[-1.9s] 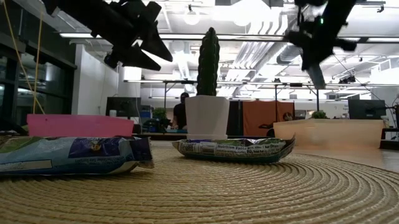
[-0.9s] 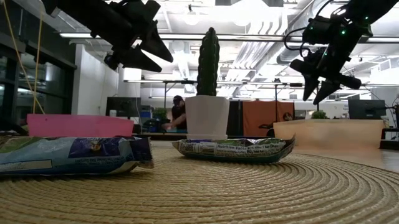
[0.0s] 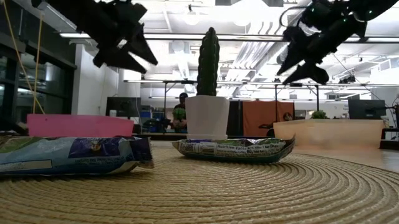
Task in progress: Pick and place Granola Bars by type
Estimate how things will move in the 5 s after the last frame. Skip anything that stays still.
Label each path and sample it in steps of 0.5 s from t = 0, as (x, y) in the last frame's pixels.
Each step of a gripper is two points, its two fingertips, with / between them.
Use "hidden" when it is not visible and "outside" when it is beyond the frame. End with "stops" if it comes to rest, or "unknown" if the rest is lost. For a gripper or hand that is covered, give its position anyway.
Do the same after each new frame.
brown and silver granola bar: hidden hidden hidden hidden hidden hidden (130, 143) (142, 128) (169, 69) (158, 25) (123, 43)
robot's left gripper: (147, 71)/(158, 62) (138, 85)/(131, 84) (130, 108)/(119, 107) (127, 131)/(109, 136) (136, 134)/(117, 140) (142, 142)/(124, 149) (138, 144)/(131, 146) (152, 130)/(149, 131) (182, 69)/(181, 66) (165, 11)/(164, 6) (124, 7)/(126, 4)
robot's right gripper: (277, 76)/(282, 83) (282, 30)/(282, 42) outside/(293, 16) outside stops

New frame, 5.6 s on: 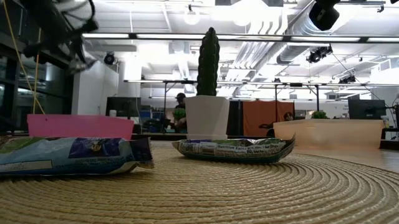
brown and silver granola bar: (81, 65) (85, 100) (85, 113) hidden hidden hidden hidden hidden hidden hidden hidden
robot's left gripper: (84, 68)/(88, 67) (89, 103)/(93, 103) (88, 113)/(92, 113) (84, 122)/(94, 121) (118, 96)/(127, 89) (121, 32)/(124, 19) (116, 3)/outside outside (98, 36)/(95, 13) (61, 97)/(68, 85) (43, 119)/(55, 111)

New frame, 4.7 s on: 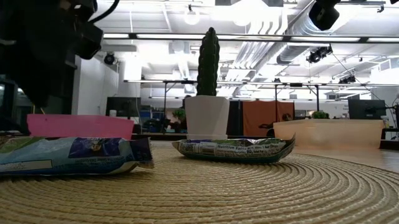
orange and blue granola bar: hidden hidden hidden hidden hidden (50, 145) (76, 123) (154, 57) (213, 2) hidden hidden
robot's left gripper: (45, 108)/(57, 97) (53, 120)/(64, 115) (69, 138)/(84, 137) (71, 139)/(86, 138) (69, 157)/(84, 157) (66, 161)/(76, 162) (78, 142)/(82, 142) (180, 63)/(184, 62) outside outside outside

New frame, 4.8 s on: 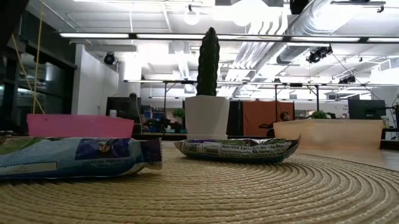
robot's left gripper: outside outside outside outside outside outside outside outside outside (170, 3)/outside (158, 35)/(166, 28)

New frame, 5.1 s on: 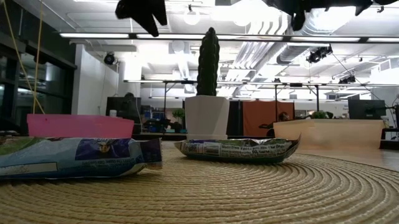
orange and blue granola bar: hidden (286, 30) (307, 76) (321, 102) (334, 128) (340, 140) stops
robot's left gripper: (158, 36)/(166, 26) (147, 48)/(155, 28) (149, 28)/(153, 6) (135, 22)/(136, 0) (121, 13)/outside (116, 8)/outside (116, 8)/outside (120, 2)/outside outside (128, 2)/outside outside
robot's right gripper: outside (275, 34)/(277, 38) (301, 85)/(305, 87) (319, 115)/(324, 116) (327, 122)/(335, 123) (330, 118)/(340, 119) (325, 82)/(326, 83) (297, 21)/(297, 21) (305, 2)/(305, 2) (307, 6)/(307, 6) (304, 22)/(304, 22)

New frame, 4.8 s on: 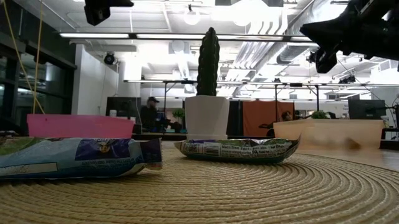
robot's left gripper: (134, 3)/outside outside outside (148, 11)/outside (160, 26)/(157, 13) (173, 79)/(164, 69) (189, 104)/(174, 96) (228, 86)/(205, 80) (237, 134)/(217, 140) (233, 158)/(214, 165) (229, 159)/(219, 162)
robot's right gripper: (300, 27)/(300, 27) (321, 4)/(321, 4) (318, 24)/(318, 24) (306, 58)/(306, 58) (307, 61)/(307, 61) (306, 61)/(306, 61) (306, 63)/(306, 63) (306, 65)/(306, 65) stops

